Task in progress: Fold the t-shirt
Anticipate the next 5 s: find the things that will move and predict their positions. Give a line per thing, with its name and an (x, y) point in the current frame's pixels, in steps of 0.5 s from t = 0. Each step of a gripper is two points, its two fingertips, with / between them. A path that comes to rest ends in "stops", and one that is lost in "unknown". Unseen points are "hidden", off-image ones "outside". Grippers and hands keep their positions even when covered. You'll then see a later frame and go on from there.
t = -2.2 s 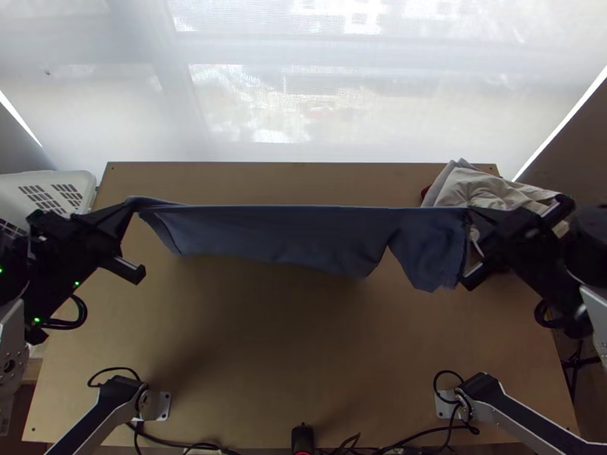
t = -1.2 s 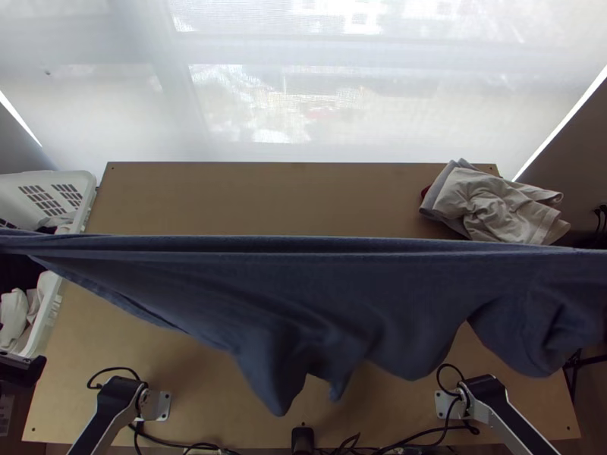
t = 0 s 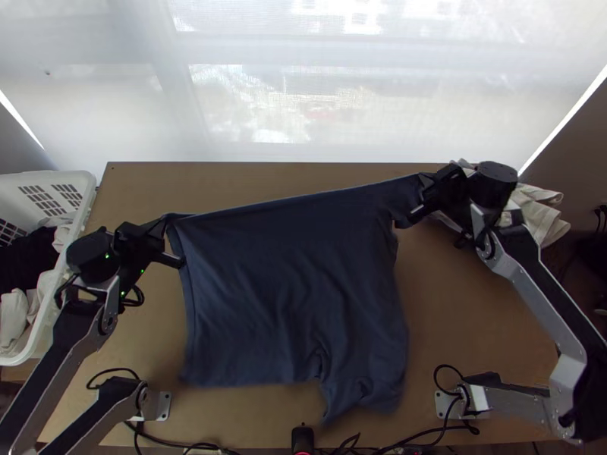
blue t-shirt: (296, 294) (292, 275) (292, 260) (292, 258) (292, 265) (294, 275) stops
robot's left gripper: (168, 216)/(168, 216) (176, 193)/(176, 193) (185, 181)/(185, 181) (187, 182)/(187, 182) (184, 197)/(184, 197) (180, 216)/(180, 216) (187, 236)/(187, 236) (190, 245)/(190, 245) (181, 263)/(200, 268) (171, 311)/(194, 321) (176, 324)/(195, 333)
robot's right gripper: (415, 170)/(415, 170) (391, 156)/(391, 156) (381, 144)/(381, 144) (377, 150)/(377, 150) (379, 172)/(379, 172) (377, 202)/(377, 202) (375, 228)/(375, 228) (377, 241)/(377, 241) (367, 249)/(392, 227) (373, 247)/(401, 223) (372, 256)/(399, 229)

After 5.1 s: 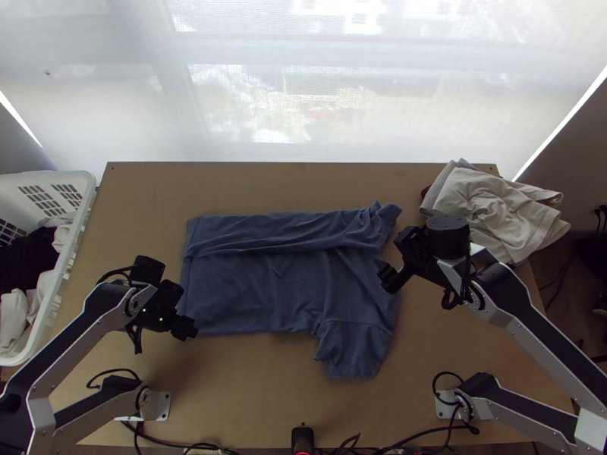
blue t-shirt: (294, 279) (294, 279) (294, 279) (294, 279) (294, 278) (297, 269) (299, 257) (298, 245) (298, 234) stops
robot's left gripper: (178, 325)/(194, 333) (188, 326)/(189, 326) (189, 319)/(189, 319) (188, 315)/(188, 315) (184, 317)/(184, 317) (177, 296)/(177, 296) (181, 262)/(181, 262) (182, 226)/(182, 226) (185, 207)/(185, 207) (191, 208)/(191, 208) (177, 215)/(203, 217)
robot's right gripper: (371, 260)/(397, 232) (350, 313)/(365, 277) (332, 375)/(333, 336) (314, 362)/(315, 349) (327, 329)/(327, 329) (347, 287)/(347, 287) (359, 242)/(359, 242) (366, 204)/(366, 204) (366, 188)/(367, 188) (365, 191)/(367, 190) (346, 193)/(368, 176)

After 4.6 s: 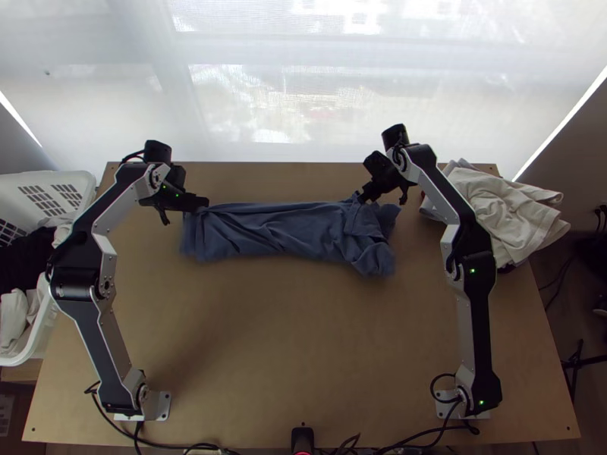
blue t-shirt: (296, 233) (296, 233) (296, 233) (297, 234) (298, 234) (302, 227) (314, 226) (329, 228) (344, 231) (349, 236) (350, 237)
robot's left gripper: (189, 209)/(195, 209) (175, 218)/(202, 220) (182, 226)/(209, 227) (190, 229)/(215, 230) (212, 228)/(213, 228) (219, 201)/(219, 201) (252, 187)/(252, 187) (292, 192)/(292, 192) (343, 206)/(343, 207) (368, 228)/(368, 228) (370, 230)/(386, 238)
robot's right gripper: (362, 195)/(369, 190) (339, 197)/(362, 179) (326, 236)/(345, 215) (327, 247)/(345, 227) (328, 249)/(347, 229) (331, 251)/(350, 231) (337, 238)/(358, 217) (372, 226)/(399, 207) (394, 235)/(423, 218) (400, 243)/(429, 227) (402, 255)/(431, 239)

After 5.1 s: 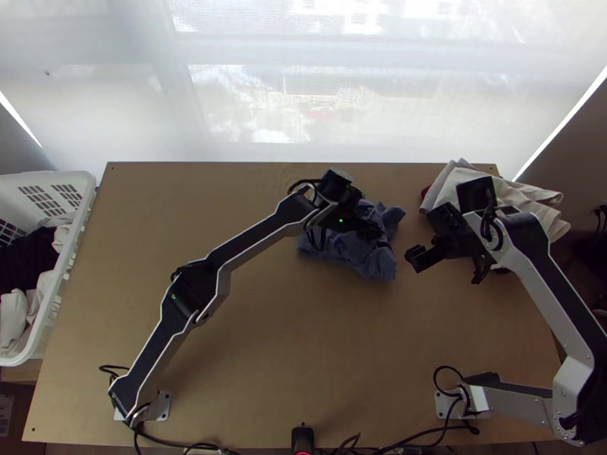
blue t-shirt: (350, 237) (350, 237) (351, 237) (352, 237) (355, 238) (356, 238) (356, 238) (360, 234) (376, 214) (426, 198) (527, 187)
robot's left gripper: (363, 225)/(384, 235) (287, 198)/(311, 204) (273, 215)/(296, 220) (267, 223)/(290, 228) (262, 229)/(286, 234) (251, 233)/(275, 238) (245, 236)/(269, 241) (242, 238)/(266, 243) (239, 240)/(263, 245) (234, 245)/(259, 250) (228, 255)/(253, 260)
robot's right gripper: (402, 257)/(431, 241) (376, 236)/(401, 215) (337, 241)/(358, 220) (383, 249)/(407, 233) (359, 244)/(381, 220) (334, 258)/(350, 228) (331, 261)/(342, 232) (340, 242)/(341, 240) (360, 204)/(362, 203) (422, 150)/(425, 149) (559, 113)/(563, 113)

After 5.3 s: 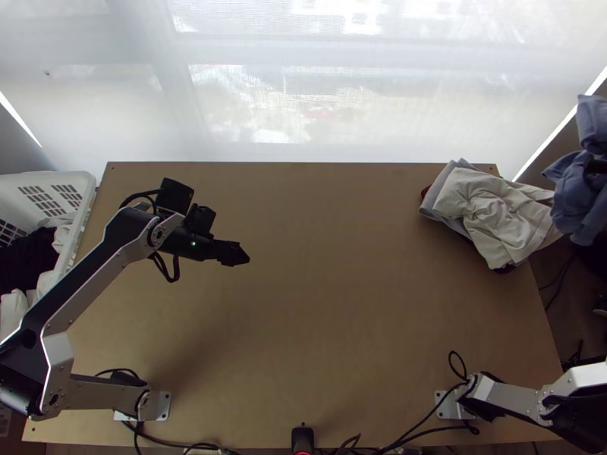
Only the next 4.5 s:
blue t-shirt: (588, 180) (546, 192) (512, 202) (509, 202) (505, 203) stops
robot's left gripper: (225, 258)/(250, 263) (217, 260)/(241, 264) (201, 262)/(226, 264) (201, 263)/(225, 264) (203, 264)/(227, 265) (202, 269)/(226, 270) (202, 273)/(226, 273) (196, 261)/(221, 263) (165, 250)/(195, 256) (140, 262)/(175, 268)
robot's right gripper: outside (557, 166)/(560, 166) (474, 170)/(476, 170) (466, 193)/(495, 194) (494, 174)/(532, 178) (481, 166)/(515, 171) (462, 201)/(493, 204) (486, 160)/(523, 162) (466, 165)/(509, 164) (458, 252)/(500, 252)

